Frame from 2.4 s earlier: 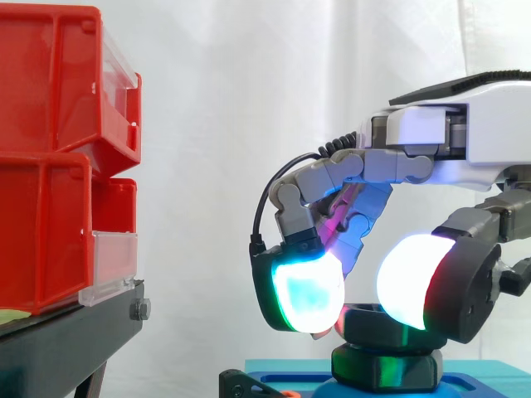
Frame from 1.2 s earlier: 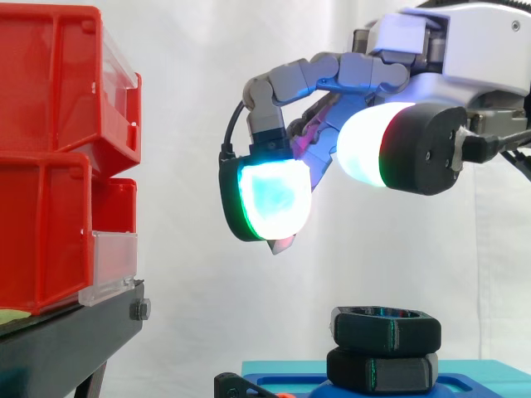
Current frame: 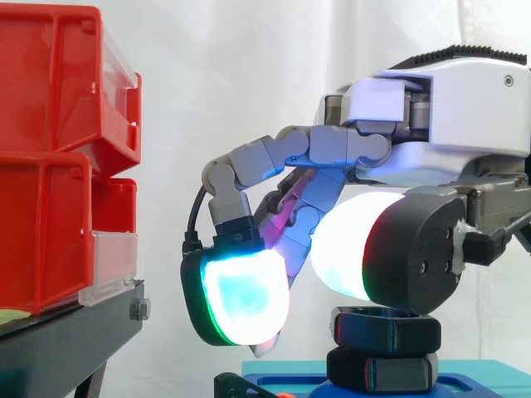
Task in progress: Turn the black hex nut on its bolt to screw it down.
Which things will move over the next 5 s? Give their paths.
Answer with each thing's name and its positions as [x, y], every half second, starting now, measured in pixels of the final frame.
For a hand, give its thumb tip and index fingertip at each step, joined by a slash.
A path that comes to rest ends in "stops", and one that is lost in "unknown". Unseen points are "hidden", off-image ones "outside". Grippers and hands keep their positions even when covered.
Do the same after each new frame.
five-fingered robot hand: [329, 259]/[257, 327] [353, 253]/[287, 322] [370, 262]/[305, 330] [382, 282]/[315, 345] [387, 287]/[317, 345] [385, 275]/[317, 328] [378, 237]/[314, 294] [371, 220]/[303, 286] [376, 251]/[305, 320] [384, 274]/[316, 340] [390, 284]/[323, 344]

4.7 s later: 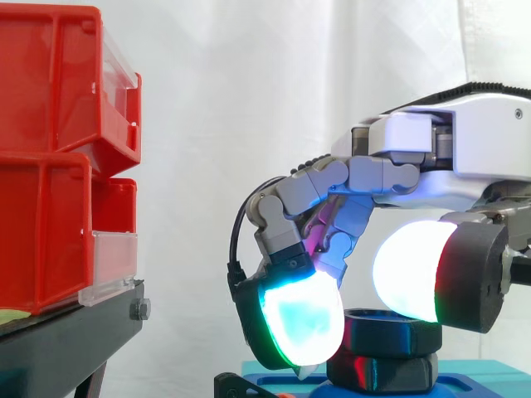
five-fingered robot hand: [387, 284]/[320, 347] [392, 284]/[325, 342] [386, 270]/[314, 319] [380, 234]/[316, 290] [361, 194]/[289, 265] [372, 247]/[285, 301] [406, 338]/[311, 337] [393, 335]/[304, 333] [390, 354]/[302, 351] [394, 373]/[304, 367] [398, 375]/[305, 368]

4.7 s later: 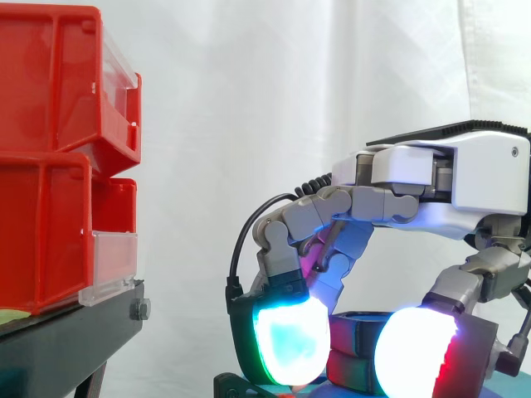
five-fingered robot hand: [395, 375]/[304, 367] [401, 376]/[306, 369] [416, 370]/[294, 368] [432, 364]/[281, 367] [441, 361]/[271, 366] [424, 368]/[271, 365] [419, 371]/[280, 365] [433, 364]/[301, 361] [439, 362]/[314, 362] [441, 369]/[317, 362] [425, 366]/[309, 357]

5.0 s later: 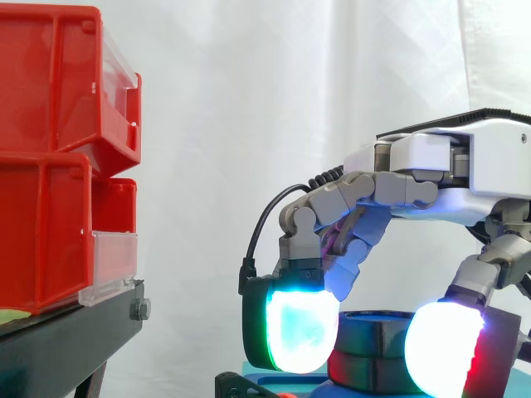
five-fingered robot hand: [425, 366]/[309, 357] [424, 364]/[307, 357] [423, 363]/[305, 357] [424, 363]/[304, 357] [436, 364]/[302, 358] [470, 294]/[339, 310] [498, 239]/[368, 272] outside outside outside outside

